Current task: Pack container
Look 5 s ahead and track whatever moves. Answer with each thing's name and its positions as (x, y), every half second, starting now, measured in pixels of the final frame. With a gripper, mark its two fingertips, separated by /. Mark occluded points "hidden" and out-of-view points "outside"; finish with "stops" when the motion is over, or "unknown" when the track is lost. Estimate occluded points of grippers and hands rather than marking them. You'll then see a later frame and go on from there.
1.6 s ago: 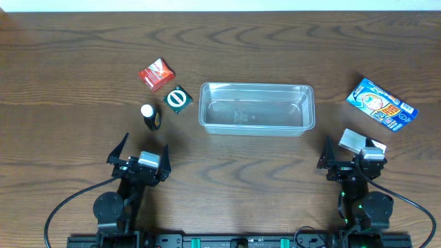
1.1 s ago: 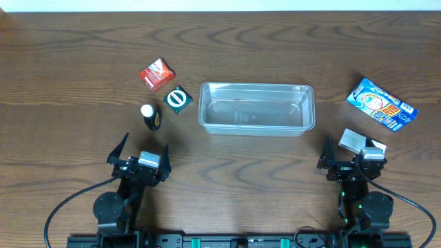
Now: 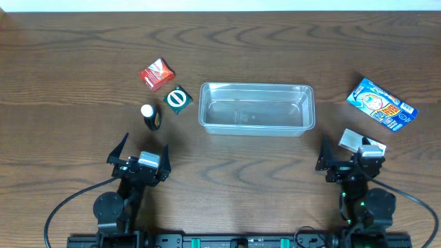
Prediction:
blue KoolFever box: (382, 105) (382, 105) (382, 105) (382, 105) (382, 105) (382, 105) (382, 105) (382, 105) (382, 105) (374, 96) (366, 86)
robot's right gripper: (325, 138)/(362, 138) (326, 88)/(362, 88) (336, 79)/(369, 84) (392, 95)/(417, 122) (394, 89)/(412, 120) (391, 85)/(408, 117) (392, 80)/(408, 111) (380, 85)/(395, 109) (385, 93)/(395, 108) (375, 105)/(380, 111) (376, 104)/(376, 104)

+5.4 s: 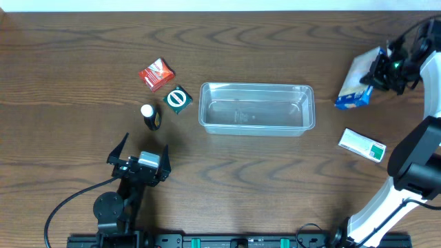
blue KoolFever box: (360, 78) (315, 79) (270, 81) (274, 101) (274, 103) (277, 102) (278, 105) (278, 103) stops
robot's right gripper: (362, 81)/(362, 81) (317, 55)/(317, 55) (283, 85)/(283, 85) (282, 100)/(282, 100) (281, 101)/(281, 101) (284, 101)/(284, 101) (283, 105)/(283, 105) (282, 111)/(281, 94) (279, 116)/(278, 97) (275, 116)/(276, 95) (269, 122)/(273, 90)

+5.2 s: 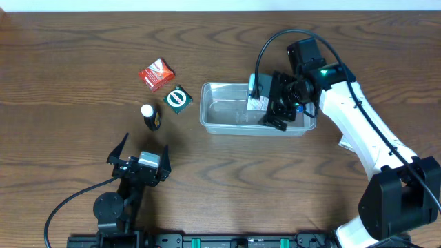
blue KoolFever box: (278, 101) (278, 101) (278, 101) (278, 101) (278, 101) (277, 109) (277, 116) stops
robot's right gripper: (259, 122)/(266, 91) (268, 86)/(270, 85) (281, 84)/(281, 84) (281, 84)/(281, 84) (281, 87)/(281, 87) (281, 97)/(281, 97) (280, 103)/(281, 103) (282, 115)/(284, 115) (275, 124)/(278, 124) (274, 125)/(276, 124) (293, 95)/(310, 92)

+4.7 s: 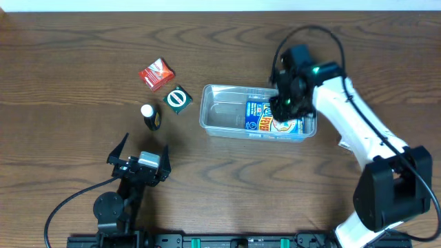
white box with green patch: (362, 145) (362, 145) (362, 145) (362, 145) (361, 146) (360, 147) (356, 143) (352, 140) (358, 144) (358, 144) (359, 104)
robot's right gripper: (275, 114)/(280, 113) (319, 96)/(343, 96) (354, 116)/(379, 125) (363, 136)/(384, 160) (364, 140)/(373, 170) (366, 131)/(374, 160) (342, 112)/(362, 132) (334, 126)/(356, 139) (348, 140)/(363, 146) (349, 140)/(363, 146) (351, 101)/(367, 106)

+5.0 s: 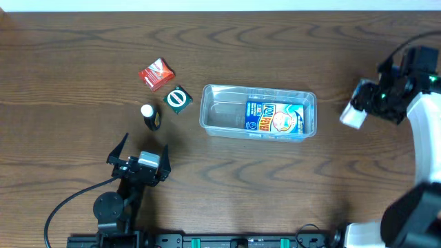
white box with green patch: (359, 104) (317, 110) (274, 117) hidden hidden hidden hidden hidden hidden hidden hidden
robot's right gripper: (351, 101)/(367, 106) (289, 96)/(303, 87) (269, 114)/(281, 99) (271, 117)/(282, 101) (240, 101)/(240, 101) (230, 109)/(230, 109) (239, 100)/(239, 100) (241, 102)/(241, 102) (243, 106)/(243, 106) (248, 113)/(248, 113) (252, 121)/(252, 121)

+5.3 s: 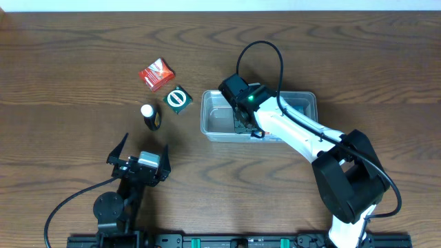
robot's left gripper: (129, 134)/(165, 145) (129, 134)/(165, 145) (129, 134)/(165, 145) (129, 134)/(165, 145) (129, 134)/(165, 145) (139, 133)/(174, 145) (138, 92)/(170, 99) (127, 56)/(159, 68) (125, 50)/(155, 65) (136, 69)/(162, 84) (141, 70)/(165, 85)
robot's right gripper: (253, 123)/(253, 123) (252, 115)/(253, 115) (298, 89)/(331, 95) (350, 93)/(386, 110) stops

